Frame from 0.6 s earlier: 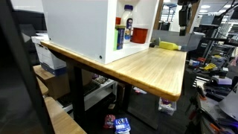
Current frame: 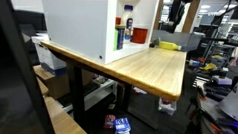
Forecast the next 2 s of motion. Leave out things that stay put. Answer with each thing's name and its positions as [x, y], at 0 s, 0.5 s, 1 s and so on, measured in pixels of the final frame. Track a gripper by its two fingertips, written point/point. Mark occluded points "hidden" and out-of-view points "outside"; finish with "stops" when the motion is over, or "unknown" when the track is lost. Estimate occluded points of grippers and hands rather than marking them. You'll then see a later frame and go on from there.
gripper: [171, 33]/[169, 32] [170, 31]/[169, 30] [172, 27]/[172, 25] [182, 19]/[184, 17] [189, 17]/[190, 16]

